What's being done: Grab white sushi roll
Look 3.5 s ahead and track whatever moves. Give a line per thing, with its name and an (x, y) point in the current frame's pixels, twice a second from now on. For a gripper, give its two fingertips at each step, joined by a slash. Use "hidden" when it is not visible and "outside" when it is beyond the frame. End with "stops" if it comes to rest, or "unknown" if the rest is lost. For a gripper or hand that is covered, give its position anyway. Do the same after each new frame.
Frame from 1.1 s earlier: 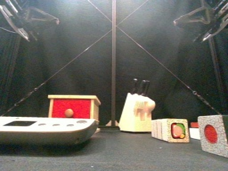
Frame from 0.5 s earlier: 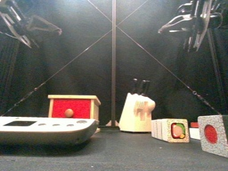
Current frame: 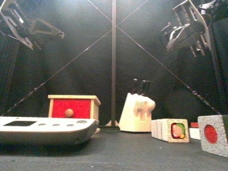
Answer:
white sushi roll: (169, 130) (169, 130) (169, 130) (169, 130) (169, 130) (172, 130) (174, 130) (165, 113)
left gripper: (63, 34)/(62, 37) (63, 36)/(62, 38) (62, 37)/(61, 39) (61, 40)/(60, 42) (61, 42)/(59, 44) (60, 43)/(59, 45) (60, 43)/(59, 46) (59, 45)/(58, 47)
right gripper: (167, 49)/(170, 50) (172, 69)/(174, 69) (176, 88)/(178, 88) (167, 107)/(174, 108) (154, 116)/(172, 119) (160, 130)/(186, 129) (162, 133)/(178, 131) (153, 115)/(167, 114)

